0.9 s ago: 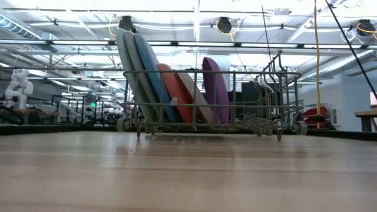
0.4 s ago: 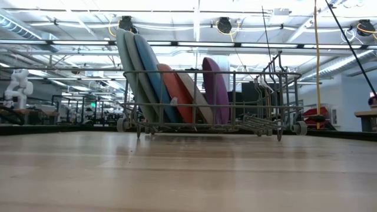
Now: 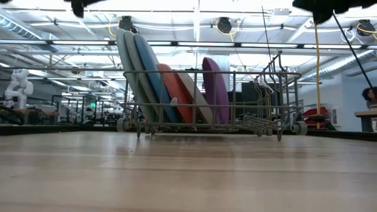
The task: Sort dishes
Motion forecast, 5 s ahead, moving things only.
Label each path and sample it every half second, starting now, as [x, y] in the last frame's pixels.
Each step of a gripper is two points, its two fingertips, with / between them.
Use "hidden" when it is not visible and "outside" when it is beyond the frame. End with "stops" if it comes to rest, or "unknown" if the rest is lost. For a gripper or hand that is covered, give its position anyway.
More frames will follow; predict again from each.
purple plate: [216, 91] [216, 91] [216, 91] [216, 91] [216, 91] [215, 91] [215, 91] [214, 91] [214, 91] [213, 92] [208, 94]
robot's left gripper: outside [115, 19]/[115, 19] [110, 42]/[110, 42] [108, 46]/[108, 46] [99, 53]/[99, 53] stops
robot's right gripper: [293, 2]/[293, 2] [294, 26]/[294, 26] [303, 43]/[303, 43] [304, 42]/[304, 42] [309, 40]/[309, 40] stops

